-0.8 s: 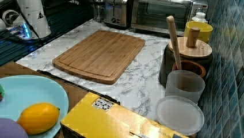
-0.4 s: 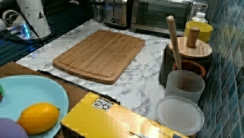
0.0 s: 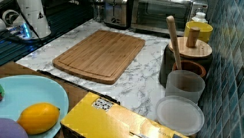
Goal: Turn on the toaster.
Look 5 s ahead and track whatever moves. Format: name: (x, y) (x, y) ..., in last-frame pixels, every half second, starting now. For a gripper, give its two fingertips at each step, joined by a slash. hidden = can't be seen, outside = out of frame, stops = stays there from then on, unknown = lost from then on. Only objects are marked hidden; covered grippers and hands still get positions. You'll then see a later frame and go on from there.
black toaster lever: (113, 4) (113, 4) (113, 4) (113, 4) (113, 4) (113, 4) (113, 4) (113, 5) (113, 7) (113, 11) (113, 14)
black robot gripper: outside outside (117, 8)/(119, 8) (109, 6)/(111, 6) outside outside outside (112, 3)/(115, 3) (112, 6)/(114, 6) (112, 10)/(114, 10) (112, 14)/(114, 14)

